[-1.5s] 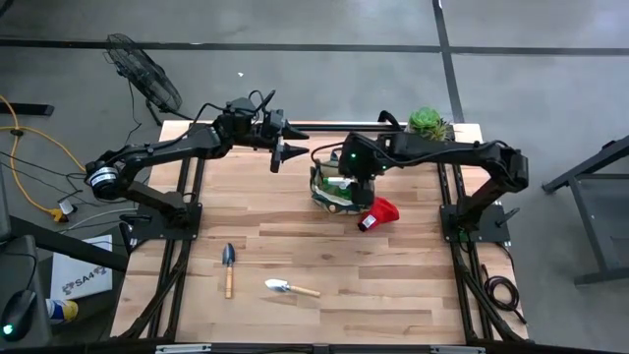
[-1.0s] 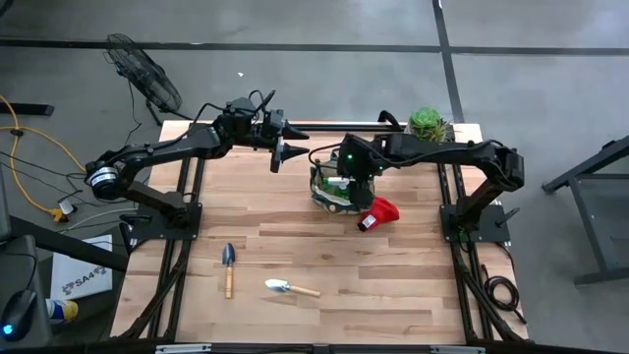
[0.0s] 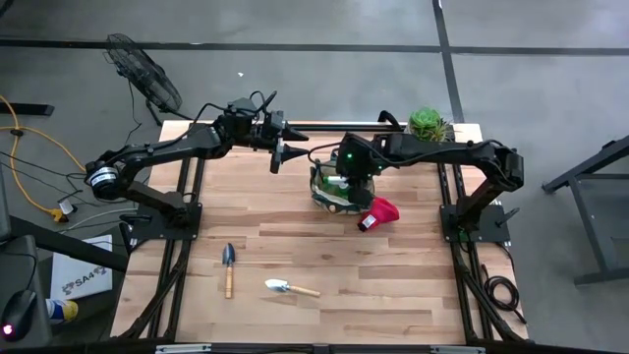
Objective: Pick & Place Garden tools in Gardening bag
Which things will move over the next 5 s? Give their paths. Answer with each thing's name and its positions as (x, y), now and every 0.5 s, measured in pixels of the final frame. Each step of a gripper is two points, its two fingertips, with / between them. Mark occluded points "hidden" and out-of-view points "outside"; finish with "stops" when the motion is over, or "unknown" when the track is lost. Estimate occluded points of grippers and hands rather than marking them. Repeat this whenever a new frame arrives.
green spray bottle: (339, 188) (343, 190) (347, 193) (351, 195) (351, 195) (351, 195) (351, 195) (350, 195) (349, 194) (345, 189) (342, 186)
red gardening gloves: (378, 213) (380, 216) (383, 219) (384, 221) (384, 221) (384, 221) (384, 221) (382, 220) (379, 221) (369, 210) (360, 192)
robot's left gripper: (308, 139)/(308, 151) (308, 140)/(308, 151) (308, 140)/(308, 151) (308, 140)/(308, 151) (305, 140)/(305, 152) (298, 142)/(297, 152) (297, 144)/(296, 154) (297, 144)/(297, 154) (297, 144)/(297, 154) (299, 147)/(296, 159) (307, 151)/(303, 164)
robot's right gripper: (345, 182)/(345, 179) (355, 184)/(355, 182) (362, 185)/(362, 184) (372, 186)/(373, 182) (398, 211)/(402, 200) (393, 222)/(397, 212) (395, 225)/(399, 215) (393, 224)/(396, 217) (393, 233)/(393, 233) (384, 228)/(384, 228) (372, 204)/(372, 204)

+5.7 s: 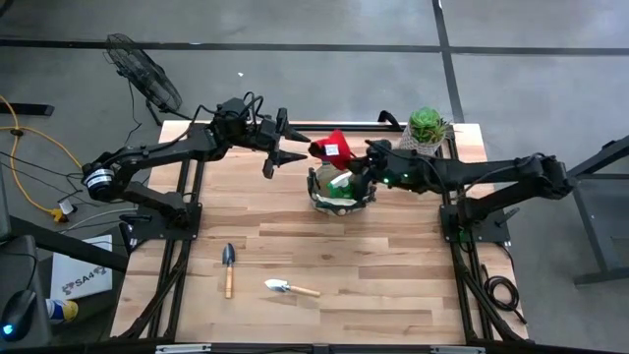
red gardening gloves: (331, 148) (323, 140) (319, 140) (315, 141) (318, 149) (318, 154) (321, 161) (329, 169) (325, 177) (325, 181) (326, 183)
robot's left gripper: (310, 142)/(307, 156) (311, 138)/(307, 154) (313, 131)/(310, 154) (314, 132)/(313, 149) (313, 144)/(313, 146) (316, 155)/(316, 158) (327, 162)/(327, 165) (333, 170)/(333, 173) (327, 178)/(326, 181) (331, 185)/(330, 187) (331, 180)/(331, 182)
robot's right gripper: (343, 161)/(343, 161) (332, 151)/(332, 151) (326, 151)/(326, 151) (323, 150)/(323, 150) (326, 159)/(326, 159) (357, 153)/(360, 150) (382, 140)/(385, 137) (385, 144)/(388, 142) stops

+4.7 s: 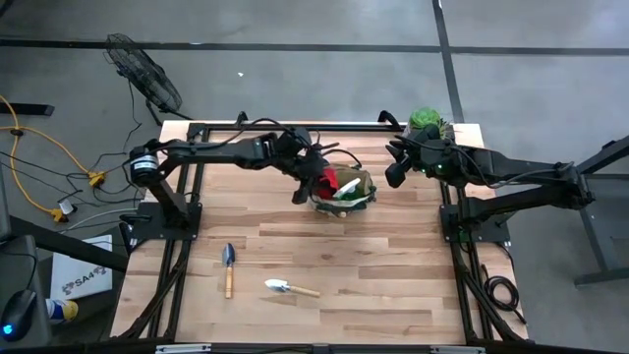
green spray bottle: (348, 191) (349, 189) (348, 189) (348, 189) (348, 189) (348, 189) (348, 189) (348, 189) (348, 189) (348, 189) (340, 180)
robot's left gripper: (330, 185)/(330, 187) (332, 178)/(332, 185) (331, 163)/(332, 180) (324, 158)/(324, 159) (309, 145)/(309, 146) (316, 152)/(319, 156) (322, 154)/(325, 158) (326, 153)/(329, 158) (326, 155)/(328, 158) (321, 159)/(321, 160) (308, 153)/(308, 153)
robot's right gripper: (386, 146)/(388, 143) (386, 146)/(388, 143) (387, 147)/(390, 145) (385, 151)/(388, 148) (385, 157)/(387, 154) (385, 157)/(387, 155) (385, 157)/(387, 155) (385, 157)/(387, 155) (382, 159)/(385, 157) (377, 168)/(380, 166) (367, 203)/(370, 201)

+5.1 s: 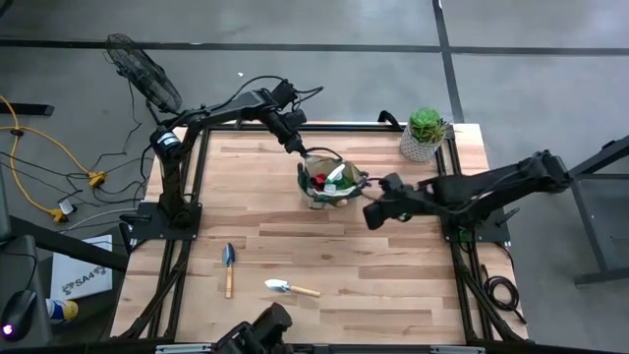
red gardening gloves: (318, 182) (316, 183) (314, 184) (318, 186) (321, 189) (320, 187) (320, 187) (320, 187) (321, 187) (324, 189) (333, 194)
robot's left gripper: (306, 153)/(306, 153) (300, 159)/(300, 159) (301, 165)/(301, 165) (310, 181)/(310, 181) (307, 170)/(307, 170) (305, 164)/(305, 164) (305, 163)/(305, 163) (305, 163)/(305, 163) (305, 164)/(305, 164) (309, 177)/(309, 177) (316, 188)/(316, 188)
robot's right gripper: (366, 207)/(369, 205) (360, 196)/(363, 196) (353, 173)/(356, 173) (354, 165)/(357, 165) (367, 166)/(370, 166) (378, 184)/(378, 184) (386, 181)/(386, 181) (372, 196)/(372, 196) (360, 187)/(360, 188) (358, 176)/(358, 176) (356, 162)/(356, 162)

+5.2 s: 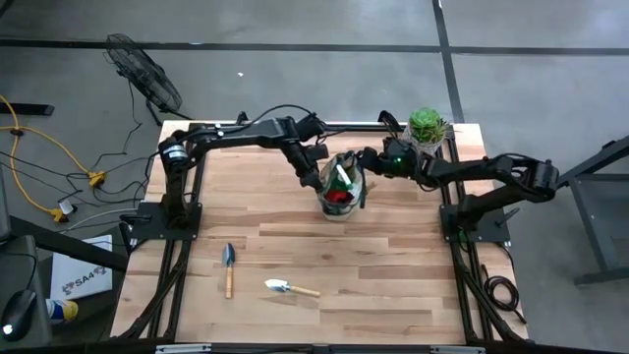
red gardening gloves: (337, 197) (350, 199) (353, 199) (350, 199) stops
robot's left gripper: (322, 191)/(322, 191) (335, 194)/(335, 194) (338, 189)/(338, 190) (328, 183)/(332, 189) (317, 167)/(320, 173) (310, 168)/(313, 175) (307, 162)/(311, 169) (295, 149)/(299, 157) (283, 155)/(285, 165) (269, 175)/(271, 184) (250, 192)/(259, 200)
robot's right gripper: (356, 159)/(356, 159) (356, 159)/(356, 159) (355, 161)/(355, 161) (355, 163)/(355, 163) (355, 162)/(355, 162) (356, 161)/(356, 161) (360, 161)/(361, 161) (366, 160)/(370, 161) (382, 155)/(384, 155) (388, 158)/(390, 158) (387, 162)/(389, 161)

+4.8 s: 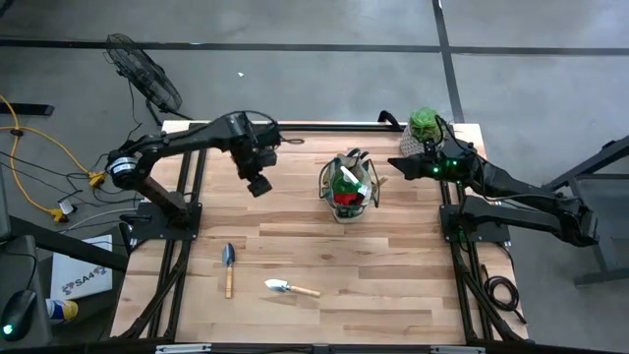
small trowel with wooden handle: (229, 269) (229, 269) (229, 269) (229, 269) (229, 269) (229, 269) (228, 270) (239, 270) (275, 230) (311, 188) (318, 168)
robot's left gripper: (255, 185)/(261, 194) (245, 210)/(256, 217) (225, 245)/(239, 248) (218, 268)/(232, 269) (221, 283)/(235, 284) (221, 290)/(235, 290) (226, 292)/(234, 293) (228, 292)/(232, 294) (249, 256)/(252, 259) (275, 207)/(277, 211) (280, 179)/(282, 183)
robot's right gripper: (387, 159)/(390, 159) (385, 171)/(386, 169) (385, 180)/(385, 177) (385, 182)/(385, 179) (385, 183)/(385, 180) (385, 185)/(385, 182) (385, 185)/(386, 182) (386, 188)/(385, 185) (389, 195)/(386, 189) (377, 196)/(374, 188) (339, 188)/(338, 171)

